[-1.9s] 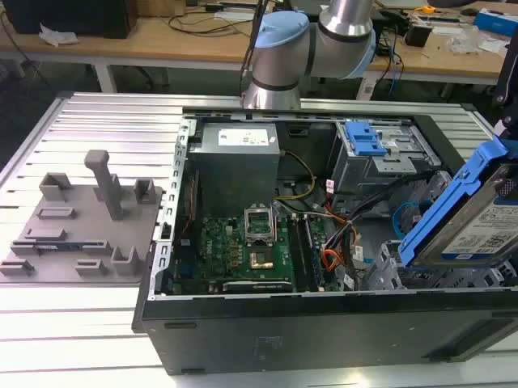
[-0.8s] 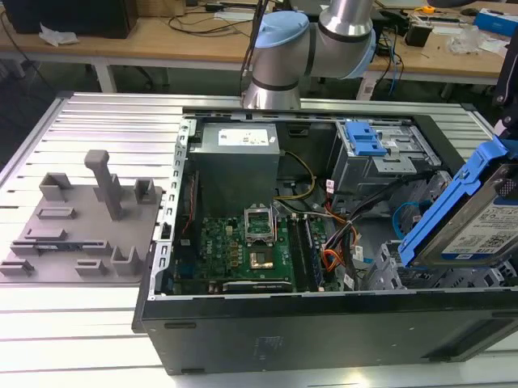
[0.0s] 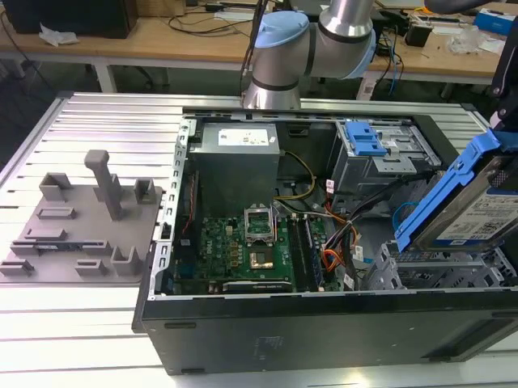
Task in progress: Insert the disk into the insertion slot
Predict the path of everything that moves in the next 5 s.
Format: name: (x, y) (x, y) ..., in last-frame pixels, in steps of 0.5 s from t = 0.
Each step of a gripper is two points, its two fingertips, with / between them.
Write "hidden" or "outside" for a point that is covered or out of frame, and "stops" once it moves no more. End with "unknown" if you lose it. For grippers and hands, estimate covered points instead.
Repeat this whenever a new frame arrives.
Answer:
hard disk in blue caddy: (491, 195) (494, 198) (497, 202) (498, 203) (492, 196) (487, 190) (481, 183) (478, 180) (479, 182) stops
gripper: (488, 161)/(506, 185) (494, 164)/(513, 188) (496, 168)/(516, 192) (495, 168)/(514, 192) (494, 168)/(514, 192) (487, 159)/(505, 181) (473, 142)/(489, 162) (473, 142)/(489, 162) (474, 147)/(491, 168) stops

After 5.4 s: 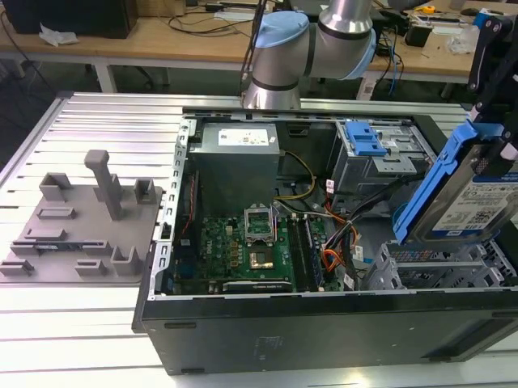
hard disk in blue caddy: (478, 188) (476, 191) (474, 194) (473, 196) (472, 199) (470, 201) (468, 205) (466, 209) (463, 214) (460, 220) (457, 223)
gripper: (472, 153)/(488, 173) (471, 156)/(487, 177) (469, 159)/(485, 179) (468, 161)/(484, 182) (466, 164)/(482, 185) (464, 167)/(479, 188) (462, 171)/(477, 191) (458, 176)/(472, 197) (454, 182)/(467, 202) (450, 186)/(463, 207) (447, 190)/(460, 210)

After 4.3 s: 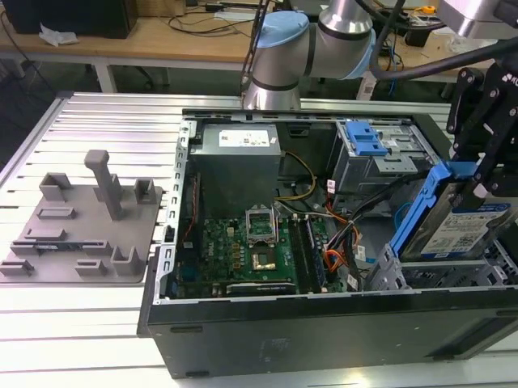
hard disk in blue caddy: (461, 218) (458, 222) (453, 229) (444, 243) (435, 257) (426, 271) (422, 276) stops
gripper: (451, 185)/(464, 206) (449, 188)/(462, 209) (443, 193)/(456, 214) (441, 195)/(453, 216) (438, 190)/(457, 222) (437, 188)/(458, 223) (440, 188)/(461, 223) (441, 185)/(463, 219) (439, 182)/(452, 204) (437, 172)/(450, 193) (435, 176)/(448, 196)

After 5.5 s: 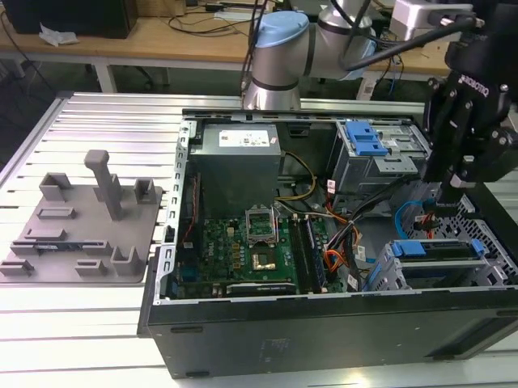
gripper: (432, 181)/(446, 199) (438, 174)/(452, 191) (453, 184)/(469, 202) (450, 188)/(465, 206) (450, 189)/(466, 205) (449, 192)/(463, 207) (449, 195)/(465, 210) (447, 195)/(462, 209) (444, 198)/(459, 212) (445, 202)/(459, 215) (447, 206)/(457, 216)

